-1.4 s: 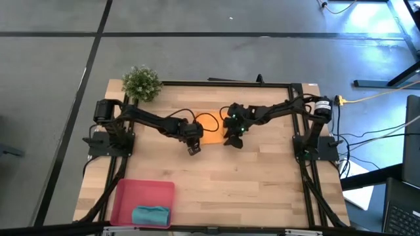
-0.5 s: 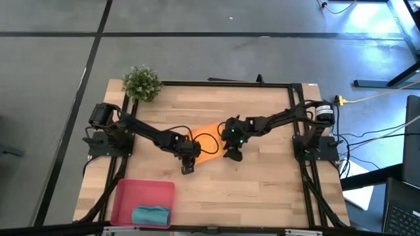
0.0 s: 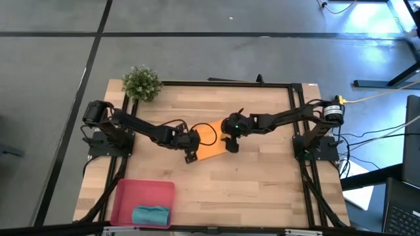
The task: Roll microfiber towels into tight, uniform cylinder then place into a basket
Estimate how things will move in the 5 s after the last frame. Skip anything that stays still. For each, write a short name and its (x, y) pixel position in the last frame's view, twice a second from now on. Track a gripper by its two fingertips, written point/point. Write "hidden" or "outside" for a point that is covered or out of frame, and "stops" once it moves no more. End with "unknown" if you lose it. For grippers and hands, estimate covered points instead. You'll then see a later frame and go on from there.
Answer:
robot's left gripper: (195, 142)/(196, 145) (195, 139)/(196, 142) (196, 142)/(197, 146) (195, 145)/(196, 148) (198, 153)/(199, 156) (200, 143)/(201, 147) (191, 134)/(193, 137) (190, 139)/(191, 142) (192, 140)/(193, 144) (195, 135)/(196, 139) (199, 141)/(200, 144)
robot's right gripper: (221, 140)/(222, 131) (222, 137)/(224, 128) (226, 139)/(227, 129) (228, 154)/(227, 144) (227, 144)/(227, 135) (226, 138)/(227, 129) (224, 148)/(225, 139) (224, 145)/(225, 135) (225, 144)/(225, 134) (225, 147)/(225, 138) (222, 150)/(224, 141)

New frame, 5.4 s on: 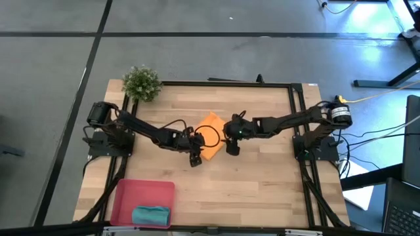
robot's left gripper: (203, 146)/(204, 149) (201, 149)/(202, 152) (199, 144)/(200, 147) (198, 147)/(198, 150) (202, 155)/(202, 159) (205, 163)/(204, 168) (205, 162)/(205, 167) (202, 160)/(202, 164) (202, 161)/(202, 167) (200, 160)/(200, 166) (199, 161)/(199, 162)
robot's right gripper: (221, 140)/(223, 131) (226, 139)/(229, 130) (226, 150)/(228, 141) (226, 149)/(227, 140) (227, 151)/(227, 141) (231, 155)/(228, 145) (229, 152)/(227, 145) (226, 148)/(226, 148) stops

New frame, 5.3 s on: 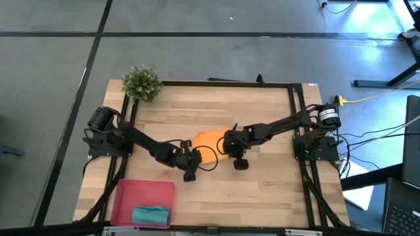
orange microfiber towel: (211, 145) (213, 144) (216, 142) (219, 140) (219, 140) (220, 139) (221, 137) (221, 135) stops
robot's left gripper: (198, 162)/(198, 162) (201, 155)/(201, 155) (200, 147)/(200, 147) (203, 141)/(203, 141) (208, 138)/(208, 138) (207, 139)/(207, 139) (206, 140)/(206, 140) stops
robot's right gripper: (229, 157)/(229, 156) (226, 155)/(226, 155) (231, 155)/(231, 155) (232, 156)/(231, 156) (231, 156)/(231, 156) (232, 155)/(232, 155) (233, 149)/(233, 148) (234, 140)/(234, 140) (237, 138)/(237, 138) (235, 138)/(237, 133) (235, 132)/(237, 127)

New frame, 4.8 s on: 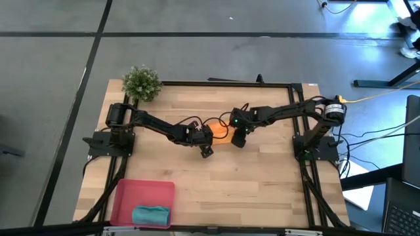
robot's right gripper: (235, 135)/(237, 131) (236, 129)/(238, 125) (232, 142)/(233, 137) (233, 139)/(234, 133) (231, 135)/(232, 130) (233, 145)/(232, 139) stops

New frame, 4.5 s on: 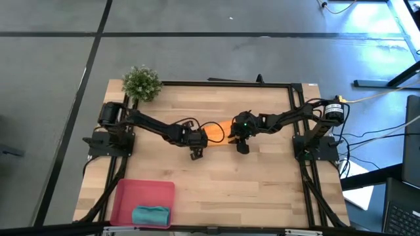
robot's left gripper: (200, 139)/(201, 142) (205, 142)/(206, 146) (208, 143)/(208, 148) (207, 142)/(207, 146) (203, 140)/(203, 144) (203, 144)/(203, 144) stops

